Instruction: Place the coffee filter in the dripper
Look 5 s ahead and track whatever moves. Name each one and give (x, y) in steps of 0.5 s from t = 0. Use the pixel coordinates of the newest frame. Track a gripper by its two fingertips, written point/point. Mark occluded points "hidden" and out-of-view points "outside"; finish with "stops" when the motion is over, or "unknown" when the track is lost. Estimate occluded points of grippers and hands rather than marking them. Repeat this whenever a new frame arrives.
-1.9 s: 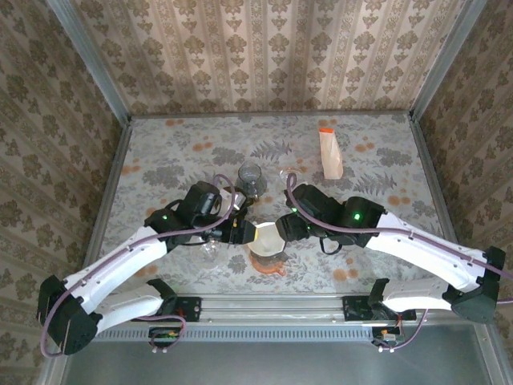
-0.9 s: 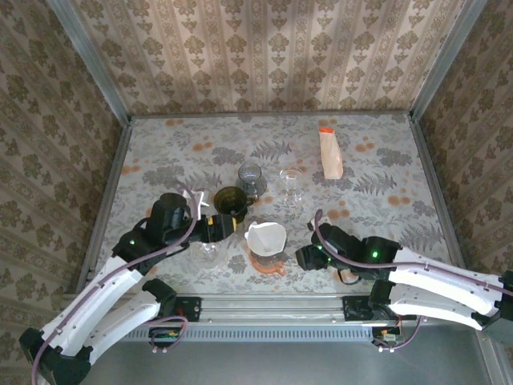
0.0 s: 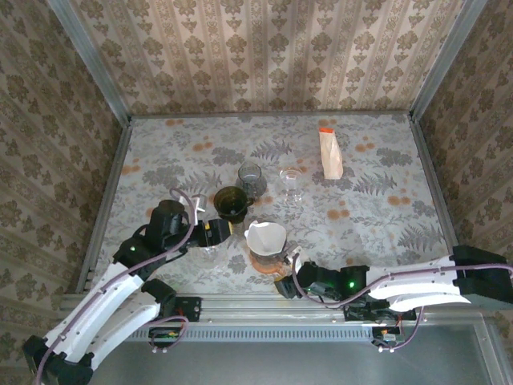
orange carafe with filter-lined dripper: (267, 248) (266, 246) (267, 245) (275, 240) (285, 235) (307, 226) (318, 216) (323, 209) stops
robot's right gripper: (277, 279)/(291, 266) (278, 271)/(288, 262) (281, 268)/(286, 263) (289, 262)/(293, 259) (298, 258)/(303, 256) (316, 250)/(321, 249) (325, 241)/(329, 240) (327, 235)/(331, 235) (326, 233)/(335, 233) (324, 235)/(342, 237) (329, 245)/(352, 248)

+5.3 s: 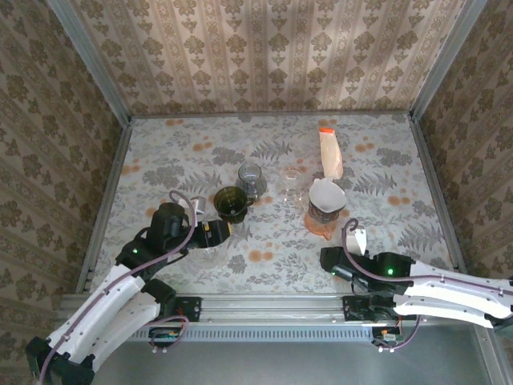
grey glass carafe: (252, 180) (252, 180) (252, 180) (252, 180) hidden hidden hidden (241, 164) (262, 227) (268, 244) (269, 252)
robot's left gripper: (216, 229)/(230, 228) (204, 223)/(220, 221) (192, 224)/(211, 221) (195, 226)/(213, 223) (196, 225)/(214, 222) stops
robot's right gripper: (326, 252)/(348, 253) (282, 271)/(304, 257) (238, 237)/(257, 225) (247, 195)/(261, 191) (250, 186)/(264, 184) (253, 186)/(260, 185) (254, 185)/(258, 184) (250, 169)/(254, 167) (275, 236)/(279, 233) (283, 255)/(286, 253) (275, 260)/(284, 254)

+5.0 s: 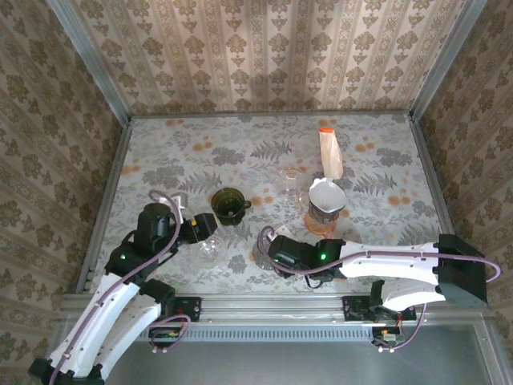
clear glass dripper: (208, 251) (208, 251) (208, 251) (208, 251) (208, 251) (222, 247) (244, 241) (267, 234) stops
robot's left gripper: (198, 223)/(215, 219) (194, 218)/(212, 215) (180, 217)/(199, 214) (164, 218)/(185, 212) (161, 218)/(182, 211) (160, 218)/(182, 211) (175, 214)/(195, 207) (195, 216)/(213, 209) stops
robot's right gripper: (275, 260)/(284, 254) (249, 264)/(267, 246) (223, 278)/(238, 259) (222, 273)/(233, 259) (222, 265)/(227, 260) (228, 256)/(231, 253) (261, 241)/(265, 238) (282, 249)/(285, 246) (283, 252)/(286, 249) (280, 257)/(291, 249) (275, 252)/(298, 237)

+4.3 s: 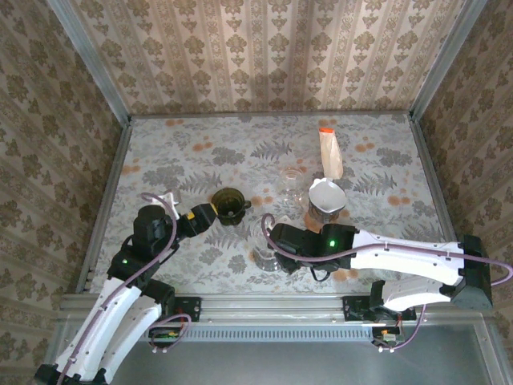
white paper coffee filter: hidden hidden hidden hidden hidden hidden hidden hidden (333, 154) (321, 176) (305, 204)
robot's left gripper: (196, 214)/(213, 208) (196, 215)/(214, 208) (200, 205)/(218, 197) (201, 195)/(216, 188) (203, 193)/(216, 187) (202, 191)/(215, 185) (203, 190)/(215, 185) (203, 191)/(215, 185) (204, 192)/(216, 186) (204, 191)/(215, 185) (202, 187)/(215, 181)
robot's right gripper: (282, 254)/(286, 251) (275, 259)/(296, 245) (288, 205)/(311, 199) (320, 151)/(331, 152) (321, 138)/(328, 139) (323, 136)/(329, 137) (324, 140)/(330, 141) (328, 141)/(328, 141) (338, 128)/(339, 128) (332, 121)/(333, 121) (305, 171)/(306, 171)

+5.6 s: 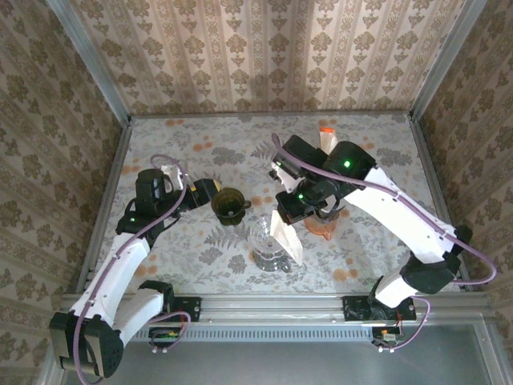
white paper coffee filter: (286, 237) (275, 236) (270, 237) (269, 236) stops
robot's left gripper: (206, 190)/(218, 185) (207, 193)/(219, 189) (210, 194)/(220, 190) (224, 203)/(232, 203) (243, 228)/(248, 231) (244, 231)/(249, 233) stops
robot's right gripper: (285, 217)/(285, 217) (273, 214)/(273, 214) (264, 218)/(265, 218) (267, 222)/(267, 221) (267, 222)/(267, 221) (266, 222)/(267, 222) (266, 222)/(267, 221) (268, 220)/(287, 211) (278, 223)/(296, 216) (272, 225)/(293, 217) (271, 233)/(290, 225)

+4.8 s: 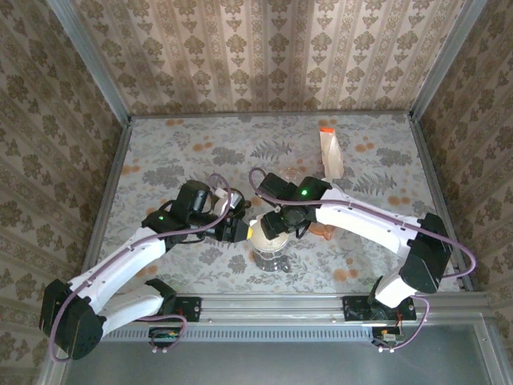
robot's left gripper: (246, 232)/(252, 234) (247, 232)/(252, 233) (246, 232)/(254, 234) (245, 231)/(255, 234) (248, 230)/(256, 232) (249, 231)/(255, 232) (249, 231)/(255, 232) (249, 230)/(255, 232) (247, 228)/(257, 231) (236, 212)/(245, 214) (221, 200)/(231, 196)
robot's right gripper: (271, 230)/(291, 222) (270, 235)/(289, 227) (272, 237)/(290, 229) (271, 237)/(290, 229) (271, 237)/(289, 230) (270, 233)/(289, 225) (279, 224)/(297, 217) (280, 225)/(300, 218) (279, 219)/(301, 212) (281, 217)/(303, 209) (292, 216)/(314, 209)

